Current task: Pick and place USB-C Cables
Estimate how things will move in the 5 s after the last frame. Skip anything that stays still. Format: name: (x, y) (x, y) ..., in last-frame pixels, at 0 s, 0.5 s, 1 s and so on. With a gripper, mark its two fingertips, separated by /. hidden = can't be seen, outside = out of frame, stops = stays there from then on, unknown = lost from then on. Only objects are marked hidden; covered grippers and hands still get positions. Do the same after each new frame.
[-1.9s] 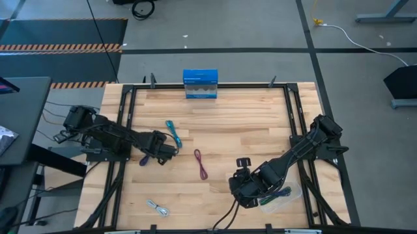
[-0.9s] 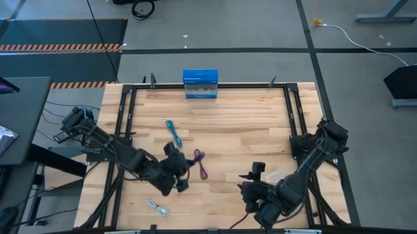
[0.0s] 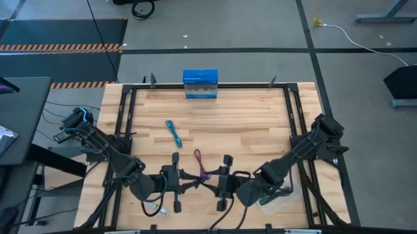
purple coiled cable: (201, 180) (203, 181) (203, 180) (203, 179) (242, 176) hidden (268, 187) hidden (271, 186) stops
robot's left gripper: (204, 178)/(204, 180) (206, 179)/(206, 181) (207, 182)/(207, 184) (203, 179)/(203, 182) (187, 159)/(187, 165) (187, 154)/(188, 160) (184, 158)/(184, 163) (178, 165)/(178, 171) (175, 160)/(175, 165) (178, 155)/(179, 161) (178, 156)/(179, 161)
robot's right gripper: (201, 183)/(203, 173) (196, 184)/(197, 174) (197, 190)/(198, 181) (201, 181)/(201, 180) (246, 178)/(246, 177) (276, 188)/(276, 186) (282, 190)/(281, 182) (245, 187)/(247, 178) (211, 171)/(214, 164) (202, 174)/(204, 167) (201, 172)/(202, 166)

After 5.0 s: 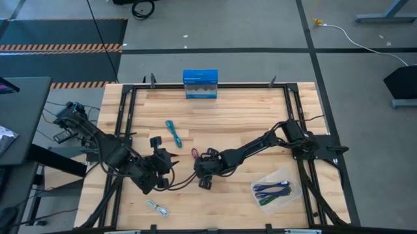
magenta coiled cable: (199, 163) (196, 167) (212, 166) (241, 178) (267, 184) (271, 189) (271, 190) hidden hidden hidden hidden
robot's left gripper: (178, 156)/(179, 161) (179, 157)/(180, 163) (180, 158)/(181, 164) (180, 155)/(181, 161) (181, 149)/(183, 155) (181, 153)/(182, 158) (178, 137)/(180, 142) (168, 135)/(168, 142) (173, 133)/(171, 143) (177, 137)/(174, 145) (177, 136)/(175, 144)
robot's right gripper: (201, 172)/(202, 166) (205, 169)/(205, 169) (220, 167)/(220, 166) (250, 179)/(250, 179) (286, 185)/(286, 184) (286, 191)/(286, 190) (276, 188)/(277, 179) (263, 193)/(263, 183) (261, 191)/(261, 181) (263, 193)/(262, 183) (264, 193)/(264, 183)

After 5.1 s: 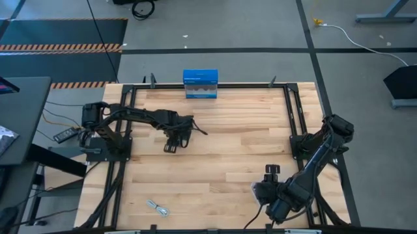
teal coiled cable: hidden hidden hidden hidden (184, 140) (213, 146) (220, 158) (221, 165) (221, 165) (220, 167) (261, 187)
robot's left gripper: (179, 136)/(177, 143) (175, 139)/(174, 142) (177, 137)/(175, 143) (175, 141)/(175, 142) (193, 142)/(193, 143) (215, 148)/(215, 148) (223, 158)/(223, 159) (223, 164)/(223, 165) (222, 164)/(222, 165) (213, 154)/(212, 160) (190, 150)/(189, 156)
robot's right gripper: (263, 192)/(263, 182) (263, 192)/(263, 182) (262, 192)/(262, 181) (262, 192)/(262, 182) (249, 183)/(251, 173) (238, 171)/(244, 161) (227, 171)/(232, 160) (222, 169)/(226, 160) (224, 168)/(226, 164) (226, 170)/(226, 169) (260, 182)/(260, 180)

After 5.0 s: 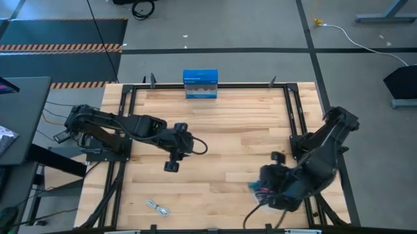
teal coiled cable: (261, 187) hidden hidden hidden hidden hidden hidden hidden hidden hidden (286, 194)
white coiled cable: (158, 208) (158, 208) (158, 208) (158, 208) hidden hidden hidden hidden (206, 198) (208, 198) (211, 197)
robot's left gripper: (190, 150)/(189, 156) (175, 158)/(175, 164) (171, 165)/(170, 170) (161, 176)/(160, 182) (154, 203)/(153, 209) (155, 206)/(153, 212) (157, 205)/(156, 210) (174, 201)/(174, 203) (203, 197)/(202, 199) (212, 196)/(211, 199) (214, 195)/(213, 198)
robot's right gripper: (260, 182)/(260, 180) (287, 187)/(287, 186) (279, 198)/(279, 193) (272, 199)/(272, 187) (249, 199)/(248, 186) (244, 208)/(243, 194) (244, 215)/(243, 201) (238, 208)/(237, 193) (230, 213)/(228, 198) (218, 206)/(216, 191) (212, 204)/(210, 189)

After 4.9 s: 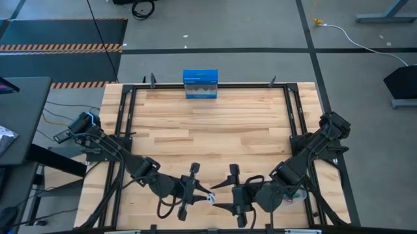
teal coiled cable: (286, 194) (286, 194) (286, 194) hidden hidden hidden hidden hidden hidden (291, 188) (278, 181)
white coiled cable: (210, 198) (212, 196) (228, 189) hidden hidden hidden (268, 189) hidden hidden hidden hidden
clear plastic container: (281, 190) (281, 190) (281, 190) (281, 190) (281, 190) (281, 190) (281, 190) (282, 191) (285, 190) (283, 186) (273, 182)
robot's left gripper: (213, 195)/(213, 198) (213, 196)/(212, 200) (207, 182)/(205, 193) (185, 174)/(185, 184) (183, 177)/(183, 187) (183, 178)/(183, 188) (183, 179)/(182, 189) stops
robot's right gripper: (213, 205)/(211, 189) (211, 197)/(210, 195) (219, 194)/(219, 193) (266, 184)/(266, 182) (273, 193)/(273, 191) (274, 194)/(276, 182) (274, 178)/(278, 169) (262, 200)/(267, 192) (260, 200)/(265, 192) (259, 194)/(259, 194) (256, 200)/(256, 200)

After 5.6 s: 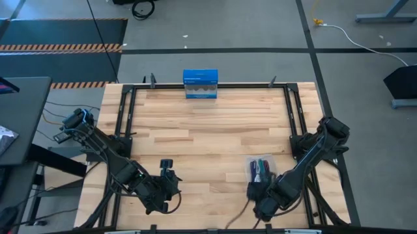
purple coiled cable: (253, 177) (253, 177) (253, 177) (254, 177) (255, 177) (255, 177) (247, 180) (235, 176) (220, 171) (213, 165) (211, 159)
magenta coiled cable: (259, 179) (259, 179) (259, 179) (260, 179) (261, 179) (261, 179) (253, 179) (241, 173) (225, 166) (217, 160) (215, 155)
teal coiled cable: (262, 173) (262, 173) (262, 173) (262, 173) (263, 172) (263, 172) (254, 170) (239, 165) (222, 159) (214, 153) (211, 148)
clear plastic container: (262, 178) (262, 178) (262, 178) (262, 178) (263, 178) (263, 177) (255, 175) (241, 169) (223, 162) (215, 156) (213, 150)
robot's left gripper: (182, 181)/(181, 191) (182, 181)/(181, 191) (180, 184)/(179, 194) (179, 186)/(178, 196) (179, 186)/(178, 196) (179, 186)/(178, 196) (179, 186)/(178, 196) (180, 186)/(179, 196) (180, 186)/(179, 196) (173, 189)/(172, 199) (172, 189)/(171, 200)
robot's right gripper: (257, 202)/(258, 194) (270, 181)/(276, 176) (277, 181)/(283, 176) (280, 189)/(286, 185) (280, 183)/(286, 179) (276, 172)/(280, 169) (266, 169)/(266, 168) (240, 156)/(240, 156) (218, 150)/(218, 150) (209, 143)/(209, 143) (210, 135)/(210, 134)

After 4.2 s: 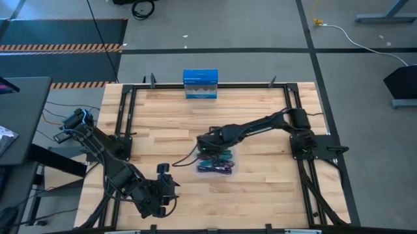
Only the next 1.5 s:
purple coiled cable: (214, 169) (212, 163) (210, 157) (208, 153)
magenta coiled cable: (218, 164) (216, 158) (214, 152) (212, 149)
teal coiled cable: (215, 157) (213, 151) (211, 146) (209, 143)
clear plastic container: (217, 160) (214, 154) (212, 148) (210, 144)
robot's left gripper: (179, 186)/(179, 197) (172, 190)/(171, 200) stops
robot's right gripper: (212, 149)/(212, 149) (210, 136)/(210, 136) stops

